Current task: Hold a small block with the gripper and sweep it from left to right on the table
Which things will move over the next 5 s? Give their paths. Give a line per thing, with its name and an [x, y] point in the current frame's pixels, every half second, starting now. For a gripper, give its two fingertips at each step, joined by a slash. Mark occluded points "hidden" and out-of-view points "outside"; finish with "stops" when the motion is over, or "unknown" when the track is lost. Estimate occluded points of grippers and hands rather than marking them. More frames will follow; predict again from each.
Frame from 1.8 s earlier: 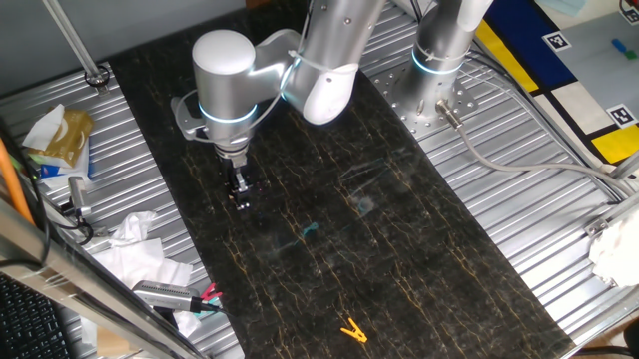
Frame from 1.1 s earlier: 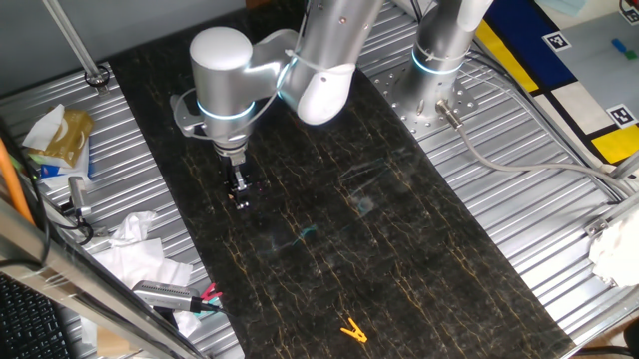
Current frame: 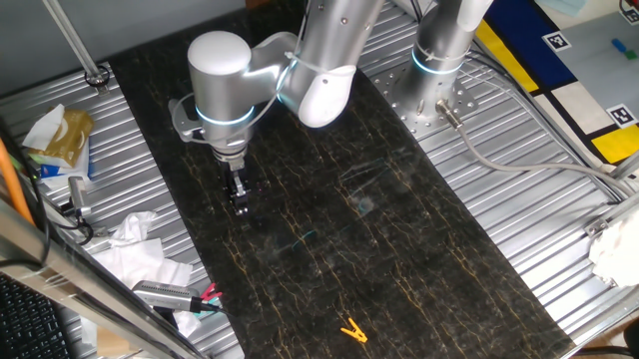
gripper: [238, 211]/[230, 192] [239, 211]/[231, 192] [239, 211]/[231, 193] [240, 210]/[231, 191] [240, 207]/[231, 188] [240, 207]/[231, 188] [239, 210]/[231, 192] [240, 212]/[232, 194] [242, 219]/[234, 200] [244, 225]/[236, 205] [245, 229]/[238, 209]

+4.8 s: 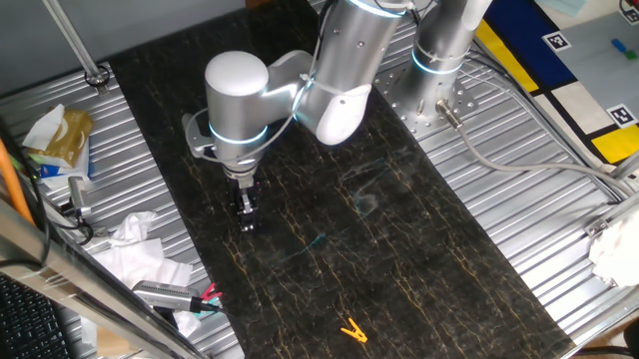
gripper: [244, 228]/[237, 208] [245, 234]/[239, 214] [248, 242]/[242, 221] [250, 250]/[244, 229] [254, 260]/[249, 238] [258, 269]/[253, 246] [262, 277]/[258, 254] [266, 281]/[261, 257] [268, 282]/[263, 258] [265, 275]/[261, 253] [258, 242]/[254, 227]

